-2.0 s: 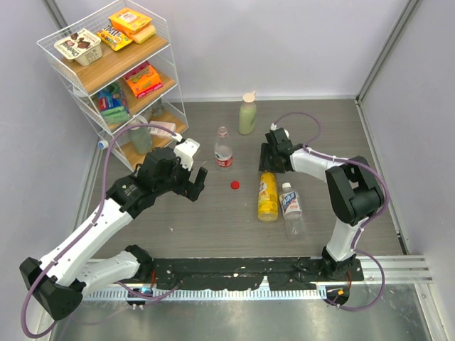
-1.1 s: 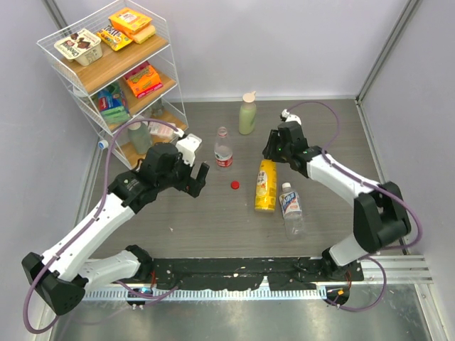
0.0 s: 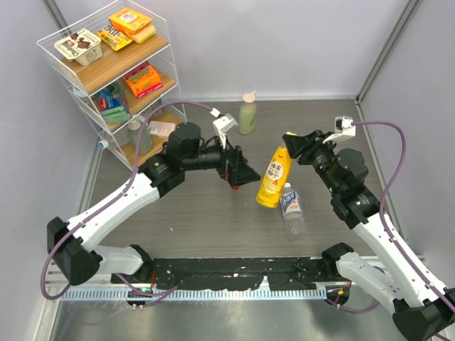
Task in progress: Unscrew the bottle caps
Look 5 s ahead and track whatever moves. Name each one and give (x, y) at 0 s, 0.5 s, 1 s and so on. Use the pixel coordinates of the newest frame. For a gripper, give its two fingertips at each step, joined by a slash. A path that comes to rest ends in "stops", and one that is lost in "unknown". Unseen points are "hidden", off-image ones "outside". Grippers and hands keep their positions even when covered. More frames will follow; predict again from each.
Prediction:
yellow juice bottle: (276, 173) (279, 175) (283, 175) (283, 176) (283, 177) (275, 177) (232, 179) (213, 187) stops
yellow bottle cap: (290, 136) (294, 136) (296, 135) (299, 136) (298, 138) (290, 141) (254, 147) (238, 160) (237, 163) stops
robot's left gripper: (248, 162)/(260, 176) (272, 180)/(284, 194) (281, 180)/(288, 190) (282, 178)/(291, 189) (287, 187)/(291, 193) (273, 183)/(281, 192) (222, 180)/(233, 192) (200, 188)/(210, 200) stops
robot's right gripper: (286, 136)/(293, 137) (289, 135)/(296, 136) (292, 135)/(299, 135) (295, 136)/(302, 136) (295, 137)/(301, 137) (288, 137)/(299, 138) (276, 138)/(295, 138) (254, 152)/(270, 152) (245, 160)/(254, 162) (239, 163)/(245, 165) (237, 165)/(242, 167)

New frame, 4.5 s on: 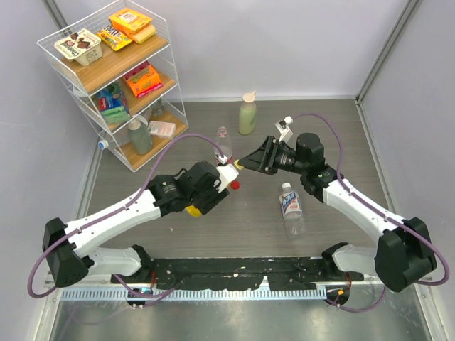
yellow juice bottle: (213, 190) (213, 191) (213, 191) (213, 191) (213, 192) (215, 195) (219, 200) (224, 209) (229, 218) (232, 212) (230, 201)
yellow bottle cap: (238, 164) (238, 166) (238, 166) (238, 166) (238, 167) (240, 168) (244, 169) (251, 177) (258, 185) (260, 179) (256, 170)
robot's left gripper: (202, 190)/(212, 202) (202, 190)/(211, 203) (202, 190)/(211, 203) (201, 190)/(210, 202) (201, 190)/(210, 203) (202, 192)/(211, 205) (212, 199)/(220, 213) (222, 212)/(226, 227) (228, 224)/(228, 239) (230, 215)/(232, 231) (225, 203)/(231, 218)
robot's right gripper: (239, 163)/(245, 165) (237, 165)/(242, 167) (236, 161)/(242, 164) (235, 163)/(238, 165) (236, 164)/(239, 166) (237, 165)/(239, 165) (243, 168)/(243, 165) (253, 180)/(251, 173) (259, 186)/(255, 179) (261, 192)/(254, 168) (253, 169)/(258, 153)

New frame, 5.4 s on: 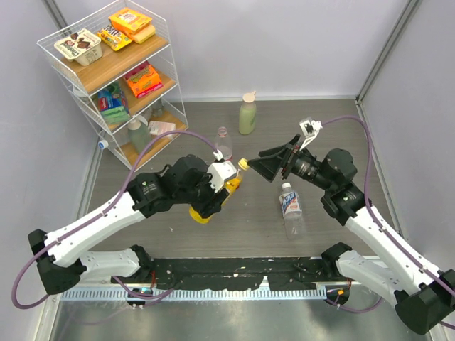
yellow juice bottle: (218, 193) (211, 192) (213, 192) (213, 192) (213, 193) (216, 200) (221, 209) (226, 221) (230, 224) (228, 214) (217, 198)
yellow bottle cap: (244, 164) (238, 164) (238, 166) (238, 167) (239, 168) (243, 173) (248, 179) (257, 190) (261, 192) (257, 183) (243, 170)
robot's left gripper: (211, 194)/(220, 208) (202, 191)/(212, 204) (202, 191)/(212, 204) (201, 191)/(211, 203) (201, 191)/(211, 204) (206, 196)/(215, 210) (216, 210)/(222, 224) (225, 229)/(225, 244) (229, 229)/(228, 243) (225, 218)/(228, 232) (207, 196)/(216, 209)
robot's right gripper: (249, 161)/(259, 153) (240, 161)/(252, 157) (235, 162)/(243, 162) (235, 163)/(239, 163) (236, 163)/(240, 164) (240, 168)/(242, 166) (246, 177)/(247, 172) (256, 192)/(254, 183) (259, 201)/(253, 177) (260, 197)/(257, 171) (248, 162)/(259, 149)

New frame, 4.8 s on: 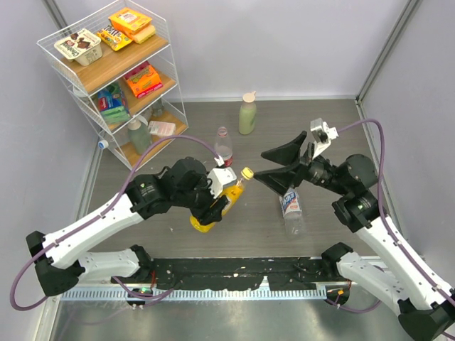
yellow juice bottle: (221, 202) (209, 188) (210, 189) (210, 189) (210, 190) (211, 192) (216, 200) (222, 214) (226, 223) (227, 220) (222, 211)
yellow bottle cap: (247, 173) (234, 161) (234, 163) (234, 164) (234, 164) (235, 166) (241, 171) (249, 183) (255, 193) (256, 190) (249, 182)
robot's left gripper: (214, 204)/(221, 218) (199, 188)/(209, 201) (199, 189)/(209, 201) (199, 189)/(209, 201) (198, 189)/(209, 202) (198, 190)/(209, 203) (210, 199)/(218, 214) (219, 214)/(223, 230) (225, 231)/(222, 247) (225, 229)/(223, 245) (216, 209)/(221, 224)
robot's right gripper: (254, 172)/(261, 153) (242, 159)/(255, 155) (233, 160)/(244, 159) (232, 159)/(239, 159) (231, 160)/(236, 161) (232, 162)/(236, 161) (239, 167)/(241, 163) (247, 181)/(246, 173) (257, 196)/(254, 185) (257, 199)/(253, 173) (255, 182)/(262, 159)

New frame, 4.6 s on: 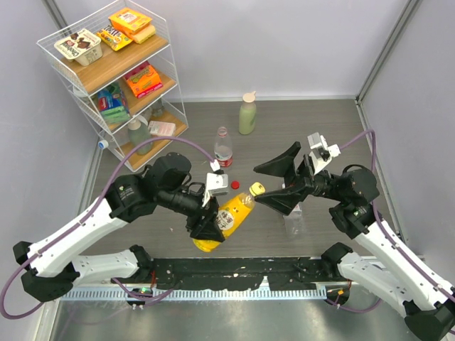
yellow juice bottle: (227, 220) (219, 207) (211, 195) (210, 195) (210, 195) (212, 196) (214, 198) (219, 207) (226, 219) (227, 224) (229, 225)
yellow bottle cap: (257, 190) (246, 179) (236, 168) (235, 169) (235, 169) (237, 170) (239, 172) (246, 177) (253, 187) (256, 192) (258, 194)
robot's left gripper: (224, 222)/(225, 238) (212, 205)/(219, 220) (201, 195)/(211, 208) (201, 194)/(210, 207) (200, 193)/(210, 206) (202, 193)/(211, 206) (206, 198)/(215, 212) (215, 208)/(221, 224) (224, 223)/(225, 238) (226, 229)/(225, 245) (227, 229)/(226, 244)
robot's right gripper: (255, 195)/(255, 168) (252, 173)/(262, 155) (235, 163)/(250, 158) (233, 163)/(243, 163) (233, 165)/(236, 165) (235, 165)/(238, 165) (236, 169)/(239, 166) (243, 178)/(243, 172) (250, 188)/(248, 180) (255, 195)/(252, 185) (256, 198)/(252, 172)

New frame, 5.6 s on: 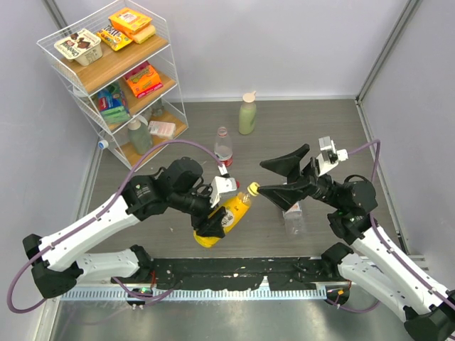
yellow juice bottle: (226, 218) (212, 199) (206, 191) (207, 191) (207, 191) (207, 192) (211, 199) (218, 213) stops
yellow bottle cap: (254, 189) (237, 171) (230, 164) (230, 164) (230, 165) (231, 166) (235, 170) (241, 182) (245, 181) (249, 175) (253, 168)
robot's left gripper: (222, 219)/(224, 235) (205, 199)/(213, 214) (196, 191)/(207, 204) (195, 191)/(205, 204) (196, 192)/(206, 205) (196, 192)/(206, 205) (203, 198)/(212, 211) (214, 214)/(220, 229) (222, 229)/(222, 245) (222, 238)/(220, 252) (220, 223)/(221, 239)
robot's right gripper: (258, 185)/(261, 161) (244, 166)/(255, 157) (236, 164)/(249, 161) (230, 165)/(241, 165) (228, 162)/(235, 162) (228, 164)/(232, 164) (232, 167)/(235, 165) (239, 180)/(239, 174) (249, 192)/(247, 183) (257, 180)/(257, 170) (252, 164)/(257, 160)

